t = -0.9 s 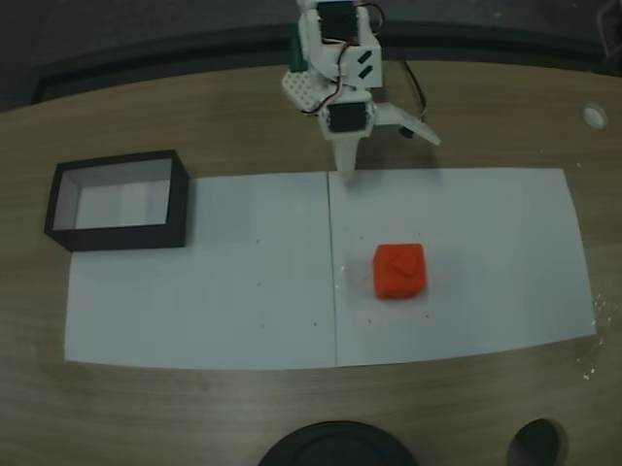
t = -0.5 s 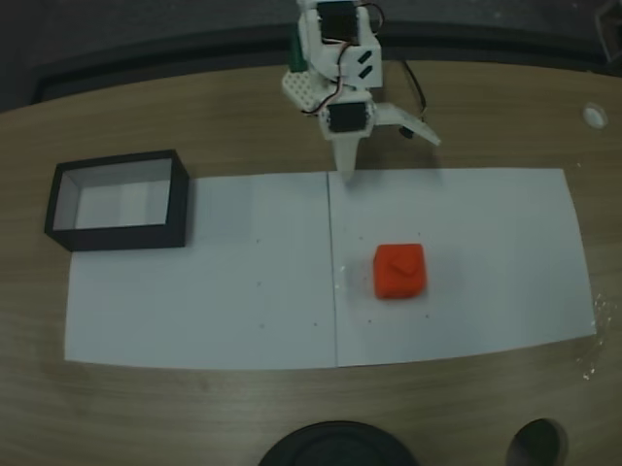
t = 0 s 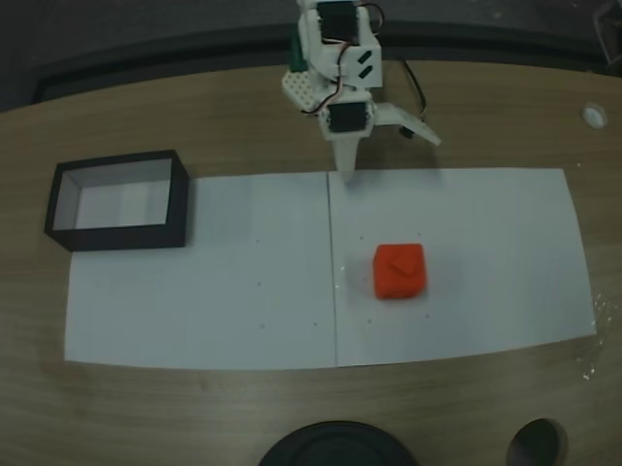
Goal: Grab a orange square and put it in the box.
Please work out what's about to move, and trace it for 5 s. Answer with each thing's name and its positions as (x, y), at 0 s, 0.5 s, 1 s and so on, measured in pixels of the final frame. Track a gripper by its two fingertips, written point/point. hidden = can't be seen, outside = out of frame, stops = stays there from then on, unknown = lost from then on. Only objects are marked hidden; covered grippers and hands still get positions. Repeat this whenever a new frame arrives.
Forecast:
orange block: (399, 271) (399, 271) (399, 271) (399, 271) (399, 271) (399, 273) (399, 275) (399, 277) (234, 250) (125, 194) (108, 169)
gripper: (352, 199)/(352, 199) (355, 185)/(361, 200) (457, 209)/(429, 188) (390, 278)/(382, 226) (414, 277)/(397, 229) (420, 293)/(411, 272) (420, 296)/(406, 264) (420, 300)/(412, 279) (304, 308)/(308, 285) (73, 202)/(95, 192) (62, 165)/(85, 157)

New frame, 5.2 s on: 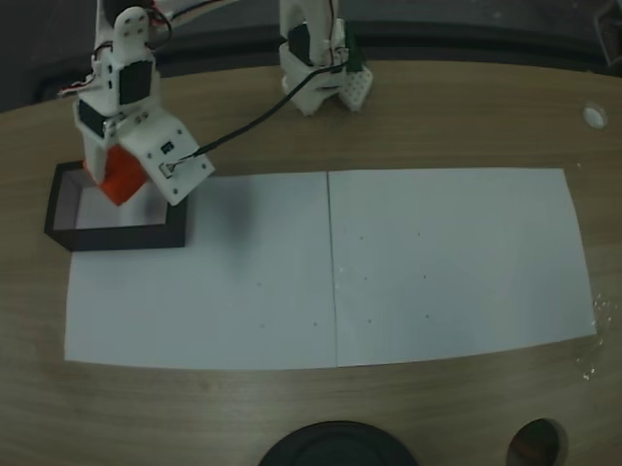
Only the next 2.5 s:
orange block: (117, 173) (126, 187) (134, 193) (141, 196) stops
gripper: (77, 183)/(99, 172) (87, 190)/(113, 176) (91, 193)/(107, 185) (376, 183)/(376, 182) outside outside/(357, 0)

